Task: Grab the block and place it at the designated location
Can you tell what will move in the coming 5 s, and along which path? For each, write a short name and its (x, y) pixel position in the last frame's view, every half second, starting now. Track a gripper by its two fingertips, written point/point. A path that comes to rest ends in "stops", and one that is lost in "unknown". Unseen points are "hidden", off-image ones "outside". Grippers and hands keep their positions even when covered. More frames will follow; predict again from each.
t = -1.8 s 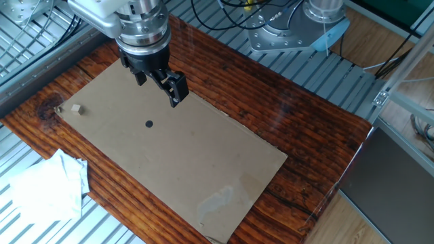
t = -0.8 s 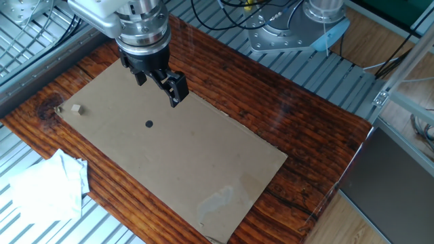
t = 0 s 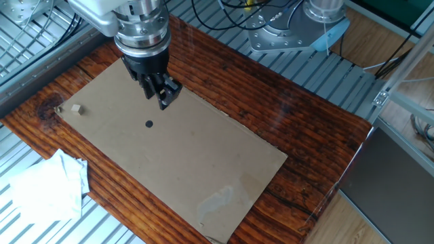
gripper: (161, 101)/(153, 94) (157, 101)/(155, 98) (156, 101)/(153, 99) (153, 103)/(150, 100) (154, 102)/(151, 100) (157, 99)/(154, 96) (159, 98)/(156, 96) (159, 100)/(156, 98) (165, 100)/(162, 98) (168, 95)/(164, 93) (167, 99)/(163, 98)

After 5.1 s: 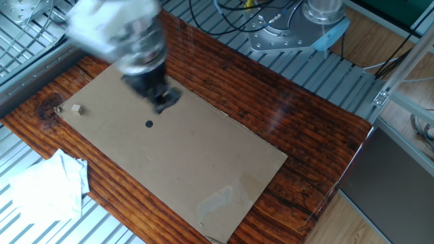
small wooden block: (77, 110) hidden hidden (77, 110) (77, 110) (77, 110) (77, 110) (77, 110) (83, 111) (89, 112) (97, 115)
gripper: (163, 104)/(159, 102) (105, 121)/(101, 120) (76, 120)/(64, 117) (84, 112)/(70, 107) (82, 107)/(63, 101) (79, 108)/(63, 103) (83, 108)/(68, 104) (84, 107)/(72, 103) (82, 105)/(78, 104) (89, 104)/(85, 103) (101, 110)/(98, 108)

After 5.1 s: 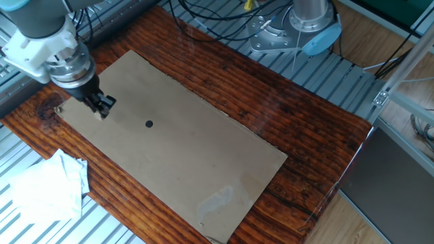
small wooden block: (100, 115) (101, 116) (106, 115) (118, 111) (129, 110) (138, 117) (142, 120) (144, 121) (146, 120) stops
gripper: (104, 110)/(101, 109) (106, 111)/(103, 109) (110, 111)/(107, 109) (125, 105)/(123, 103) (134, 107)/(131, 106) (143, 113)/(140, 111) (146, 117)/(144, 115) (147, 118)/(145, 116) (149, 117)/(147, 115) stops

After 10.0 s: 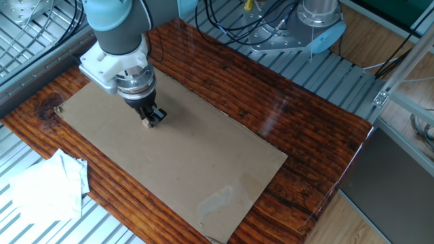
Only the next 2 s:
gripper: (154, 121)/(145, 115) (155, 122)/(145, 114) (154, 119)/(144, 111) (144, 114)/(140, 110) (127, 113)/(124, 110)

